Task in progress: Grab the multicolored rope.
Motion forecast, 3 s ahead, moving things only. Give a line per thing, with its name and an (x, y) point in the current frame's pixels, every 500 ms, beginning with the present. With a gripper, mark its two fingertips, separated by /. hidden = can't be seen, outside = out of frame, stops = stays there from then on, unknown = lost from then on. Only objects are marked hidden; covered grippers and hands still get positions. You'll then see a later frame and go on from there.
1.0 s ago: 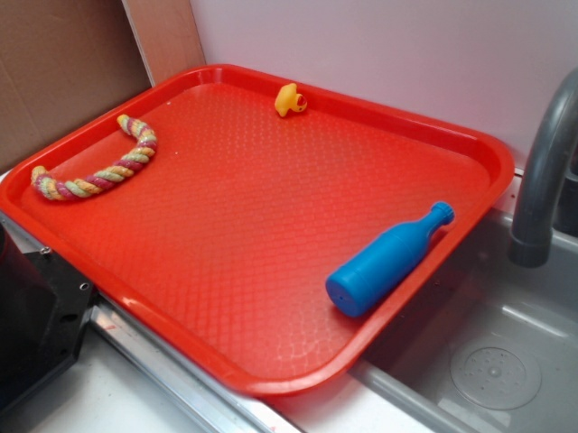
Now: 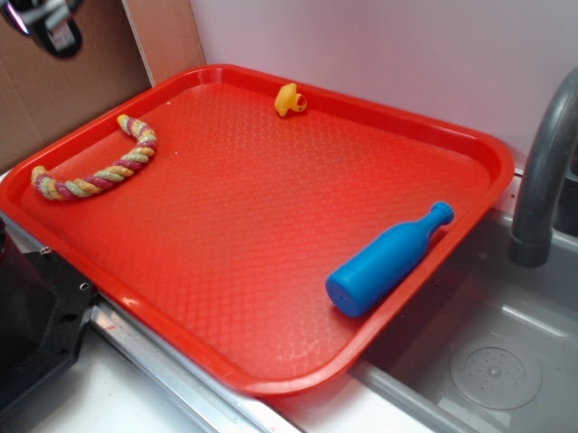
multicolored rope: (107, 170) (107, 170) (107, 170) (106, 170) (106, 170) (84, 158) (56, 60)
robot's right gripper: (50, 36)/(79, 52) (79, 134)/(108, 152) (79, 135)/(109, 153) (92, 170)/(118, 187) (109, 176)/(128, 192) (105, 172)/(116, 180) (80, 46)/(100, 46)

